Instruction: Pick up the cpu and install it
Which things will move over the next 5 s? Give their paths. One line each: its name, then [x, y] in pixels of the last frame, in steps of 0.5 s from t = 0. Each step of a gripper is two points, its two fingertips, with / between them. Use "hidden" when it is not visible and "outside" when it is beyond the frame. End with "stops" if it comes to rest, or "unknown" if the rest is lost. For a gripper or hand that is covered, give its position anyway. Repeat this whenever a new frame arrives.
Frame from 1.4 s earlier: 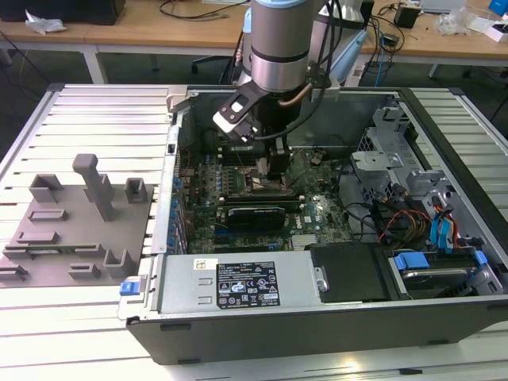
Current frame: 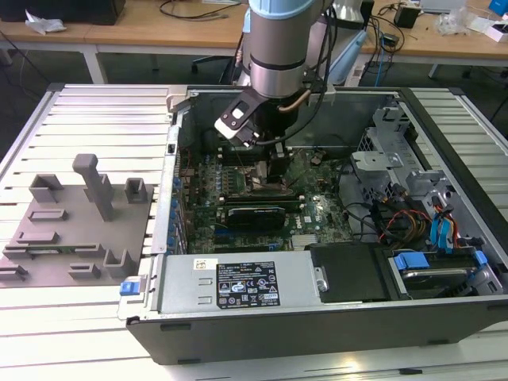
gripper: [273, 182]/[268, 164] [270, 183]/[267, 166] [270, 184]/[267, 167] [270, 184]/[267, 167] [270, 185]/[267, 168] [269, 187]/[266, 170] [267, 188]/[264, 171] stops

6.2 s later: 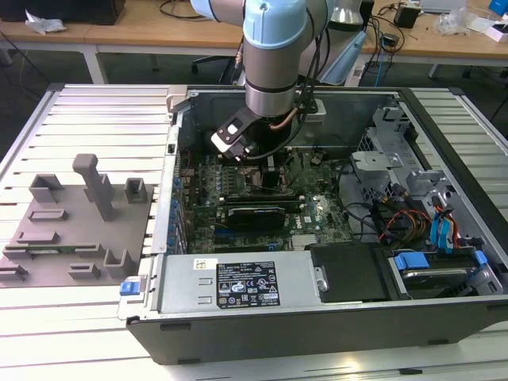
gripper: [267, 192]/[265, 175] [267, 192]/[265, 174] [267, 191]/[265, 171] [268, 186]/[265, 166] [268, 186]/[265, 166] [267, 182]/[266, 171] stops

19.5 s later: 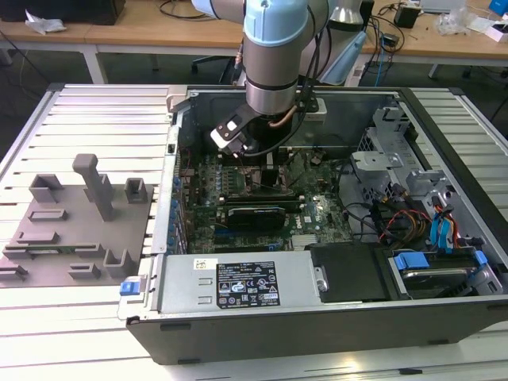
gripper: [266, 189]/[265, 173] [266, 189]/[265, 173] [266, 189]/[265, 173] [267, 190]/[265, 171] [267, 190]/[265, 171] [267, 186]/[266, 167] [267, 186]/[266, 168] [267, 182]/[266, 173] stops

